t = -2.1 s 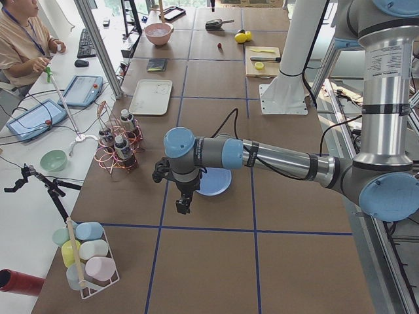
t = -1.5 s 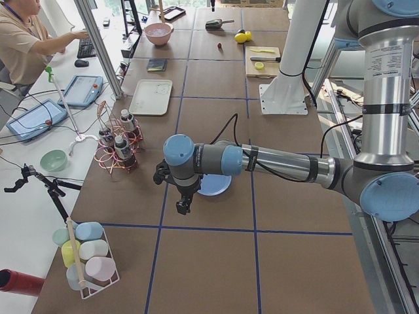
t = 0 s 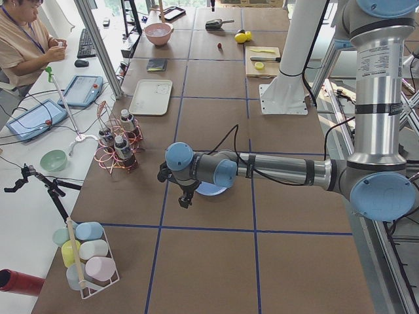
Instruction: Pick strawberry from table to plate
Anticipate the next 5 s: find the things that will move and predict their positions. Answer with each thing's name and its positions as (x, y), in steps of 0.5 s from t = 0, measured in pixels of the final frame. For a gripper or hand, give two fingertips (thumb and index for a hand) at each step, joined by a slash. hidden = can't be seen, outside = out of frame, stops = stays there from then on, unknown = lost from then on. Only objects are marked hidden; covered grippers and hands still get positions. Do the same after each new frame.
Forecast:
blue plate: (211, 177) (211, 177) (211, 177) (211, 177) (211, 177) (213, 155) (216, 124) (219, 93) stops
hand on the right: (62, 43)/(67, 45) (62, 43)/(67, 45) (62, 44)/(67, 46) (62, 43)/(67, 46) (62, 43)/(67, 45) (67, 38)/(72, 39) (74, 31)/(78, 31) (81, 24)/(85, 23) (65, 21)/(67, 18) (49, 18)/(49, 14) (38, 17)/(36, 11)
robot's left gripper: (189, 204)/(199, 185) (192, 207)/(199, 189) (197, 208)/(204, 191) (202, 205)/(209, 189) (204, 196)/(206, 192) (202, 161)/(202, 160) (214, 116)/(214, 115) (220, 108)/(220, 107) (219, 107)/(219, 105) (220, 103)/(220, 92) (219, 102)/(218, 90)
robot's right gripper: (213, 15)/(213, 10) (213, 15)/(213, 10) (213, 15)/(213, 11) (214, 15)/(213, 11) (214, 15)/(214, 11) (214, 15)/(213, 11) (214, 15)/(214, 11) (214, 16)/(214, 12) (214, 19)/(214, 16) (215, 33)/(215, 29) (219, 48)/(218, 44)

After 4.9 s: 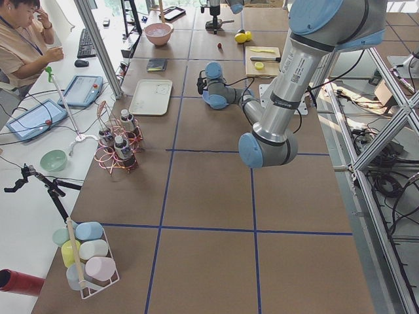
red strawberry: (219, 46) (219, 46) (218, 47) (216, 48) hidden hidden hidden hidden hidden (219, 96) (219, 96)
hand on the right: (38, 16)/(36, 10) (38, 19)/(37, 12) (43, 28)/(43, 24) (53, 46)/(56, 47) stops
robot's left gripper: (219, 102)/(219, 90) (219, 102)/(218, 90) (219, 102)/(218, 90) (219, 99)/(219, 87) (214, 106)/(215, 93) (210, 119)/(212, 105) (209, 121)/(212, 107) (209, 121)/(212, 107) (209, 121)/(212, 107) (206, 136)/(211, 123) (186, 168)/(197, 153)
robot's right gripper: (218, 46)/(218, 42) (219, 51)/(219, 46) (219, 51)/(219, 49) (216, 52)/(217, 50) (212, 64)/(213, 63) (215, 82)/(218, 81) (215, 95)/(217, 93) (216, 98)/(218, 96) (216, 97)/(221, 93) (213, 69)/(218, 65) (213, 38)/(215, 34)

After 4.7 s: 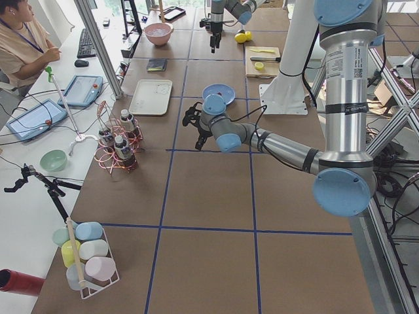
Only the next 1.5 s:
robot's left gripper: (199, 148)/(206, 135) (177, 184)/(190, 169) (176, 204)/(188, 185) (183, 203)/(193, 183)
robot's right gripper: (213, 55)/(217, 51) (212, 27)/(213, 23) (214, 13)/(213, 9) (214, 11)/(213, 7)

